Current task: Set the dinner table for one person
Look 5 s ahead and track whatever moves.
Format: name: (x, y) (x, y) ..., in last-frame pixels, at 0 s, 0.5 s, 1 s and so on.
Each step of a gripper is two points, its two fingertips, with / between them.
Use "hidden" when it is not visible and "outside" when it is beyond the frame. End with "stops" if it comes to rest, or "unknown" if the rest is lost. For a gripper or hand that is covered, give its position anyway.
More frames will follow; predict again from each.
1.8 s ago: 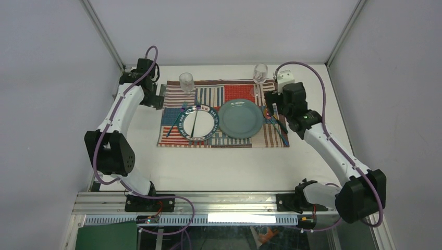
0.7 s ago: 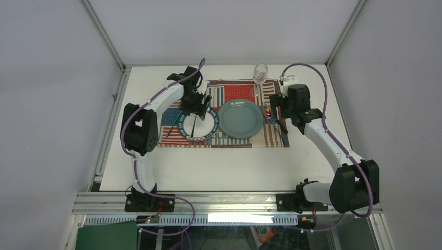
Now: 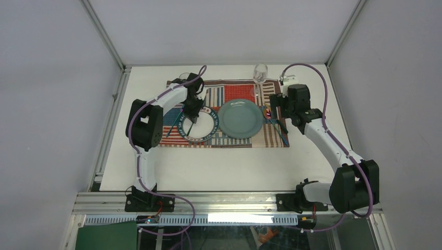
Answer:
green fork: (194, 118) (181, 109) (165, 115) (166, 115) (167, 115) (170, 116) (177, 121) (177, 121) (177, 121) hidden hidden
robot's left gripper: (195, 122)/(195, 122) (179, 111)/(180, 111) (163, 118)/(164, 118) (167, 118)/(167, 119) (168, 117)/(169, 117) (169, 118)/(171, 119) (169, 119)/(173, 120) (187, 110)/(189, 111) (216, 112)/(218, 114) (226, 125)/(228, 127) (218, 131)/(220, 132)

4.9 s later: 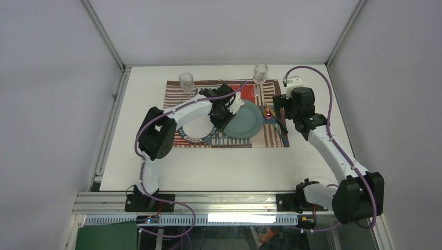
robot's left gripper: (221, 129)/(222, 131) (211, 132)/(213, 135) (208, 140)/(210, 142) (209, 144)/(210, 146) (205, 140)/(207, 141) (204, 134)/(206, 135) (169, 117)/(172, 118) (163, 129)/(166, 130) (161, 132)/(170, 136) (160, 130)/(169, 134) (161, 126)/(169, 129)

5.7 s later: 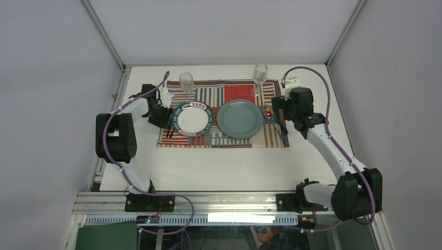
robot's left gripper: (161, 126)/(170, 129) (164, 126)/(172, 129) (160, 124)/(169, 127) (157, 121)/(166, 124) (158, 117)/(168, 120) (162, 130)/(170, 133) (164, 130)/(172, 135) (165, 129)/(173, 133) (163, 127)/(172, 131) (163, 123)/(171, 127) (165, 119)/(174, 123)

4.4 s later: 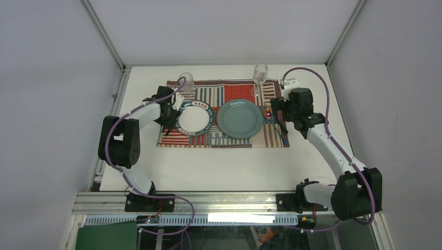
robot's left gripper: (163, 124)/(171, 128) (165, 120)/(173, 124) (167, 118)/(175, 121) (171, 105)/(180, 110) (194, 114)/(201, 119) (193, 121)/(200, 126) (191, 128)/(197, 133) (191, 124)/(198, 130) (192, 107)/(199, 112) (165, 122)/(173, 126) (169, 128)/(176, 131)

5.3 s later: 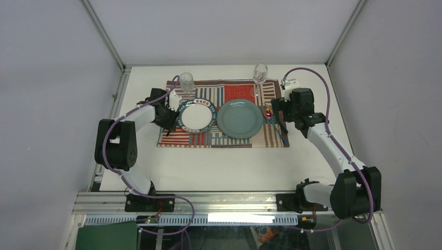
robot's left gripper: (168, 127)/(175, 130) (169, 126)/(175, 128) (171, 127)/(173, 128) (170, 127)/(172, 128) (167, 127)/(168, 127) (165, 126)/(167, 127) (164, 124)/(168, 125) (184, 112)/(186, 113) (194, 116)/(196, 117) (195, 123)/(197, 124) (193, 127)/(196, 128)

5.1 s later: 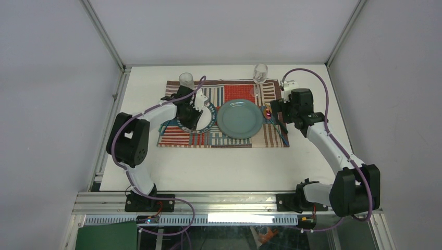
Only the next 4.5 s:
robot's left gripper: (193, 128)/(195, 129) (191, 130)/(193, 132) (193, 110)/(198, 114) (174, 118)/(178, 119) (180, 121)/(186, 121) (176, 123)/(181, 122) stops

